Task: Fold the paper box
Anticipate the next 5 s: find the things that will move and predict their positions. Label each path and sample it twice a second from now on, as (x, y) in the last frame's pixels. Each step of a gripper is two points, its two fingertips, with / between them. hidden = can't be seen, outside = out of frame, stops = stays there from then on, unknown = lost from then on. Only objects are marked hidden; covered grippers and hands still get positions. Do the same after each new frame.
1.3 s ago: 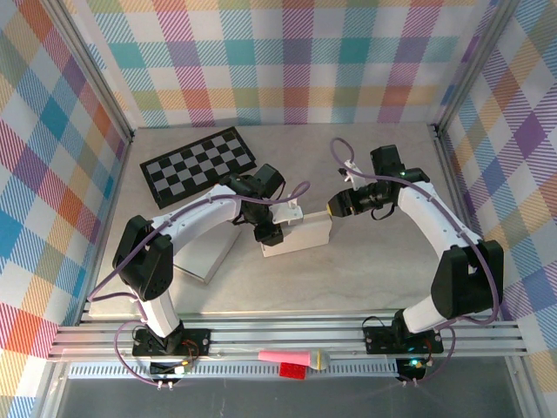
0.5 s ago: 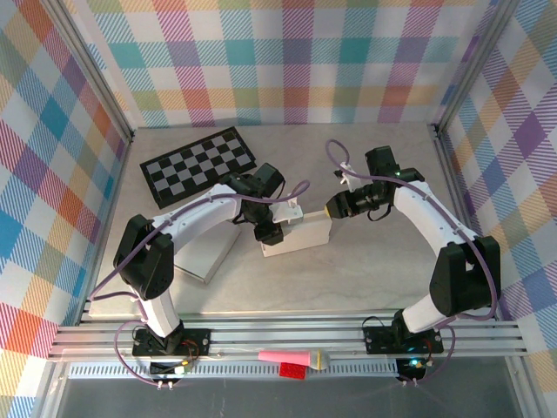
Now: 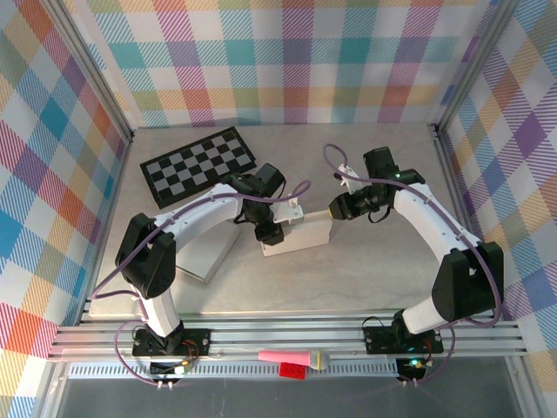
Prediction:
robot's left gripper: (276, 230)/(278, 239) (276, 230)/(278, 239) (276, 230)/(278, 239) (276, 230)/(279, 239) (276, 229)/(279, 239) (276, 228)/(280, 239) (274, 219)/(282, 235) (270, 209)/(282, 223) (246, 216)/(257, 222) (251, 213)/(260, 218) (256, 215)/(260, 217)

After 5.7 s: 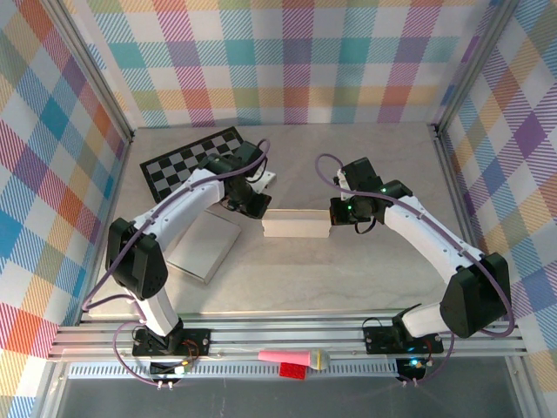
robot's right gripper: (333, 216)/(333, 216) (332, 216)/(333, 216) (333, 215)/(333, 215) (333, 216)/(333, 216) (332, 215)/(333, 215) (332, 215)/(333, 215) (329, 214)/(341, 216) (326, 207)/(337, 225) stops

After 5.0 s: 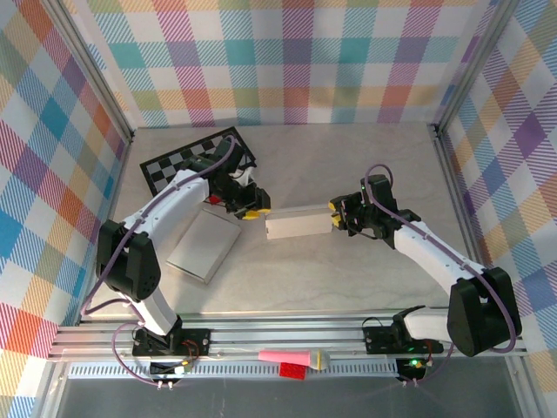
white paper box: (298, 222) (298, 222) (299, 222) (299, 222) (299, 222) (300, 222) (300, 221) (299, 221) (295, 220) (287, 215) (282, 215)
robot's left gripper: (259, 215)/(269, 211) (260, 216)/(269, 212) (261, 220)/(268, 216) (264, 220)/(268, 217) (264, 219)/(267, 217) (264, 219)/(267, 217) (265, 218)/(268, 216) (266, 218)/(268, 216) (263, 224)/(269, 221) (256, 215)/(262, 211) (244, 208)/(250, 204)
robot's right gripper: (330, 207)/(332, 216) (330, 207)/(332, 215) (330, 207)/(332, 216) (330, 208)/(333, 218) (334, 209)/(337, 219) (334, 211)/(337, 219) (321, 196)/(328, 220) (316, 200)/(321, 220) (318, 206)/(322, 216) (307, 203)/(310, 210) (307, 202)/(317, 218)

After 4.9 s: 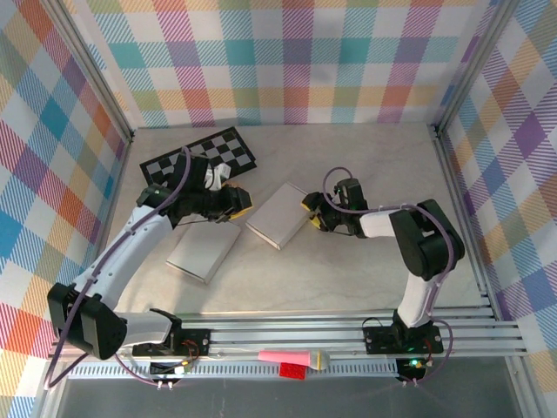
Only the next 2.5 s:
robot's left gripper: (246, 209)/(252, 205) (228, 209)/(239, 203) (163, 222)/(196, 210) (143, 233)/(177, 223) (150, 230)/(181, 221) (165, 221)/(195, 215)
robot's right gripper: (303, 203)/(311, 217) (332, 187)/(354, 208) (375, 216)/(408, 223) (374, 215)/(403, 218) (371, 204)/(399, 206) (372, 202)/(400, 204)

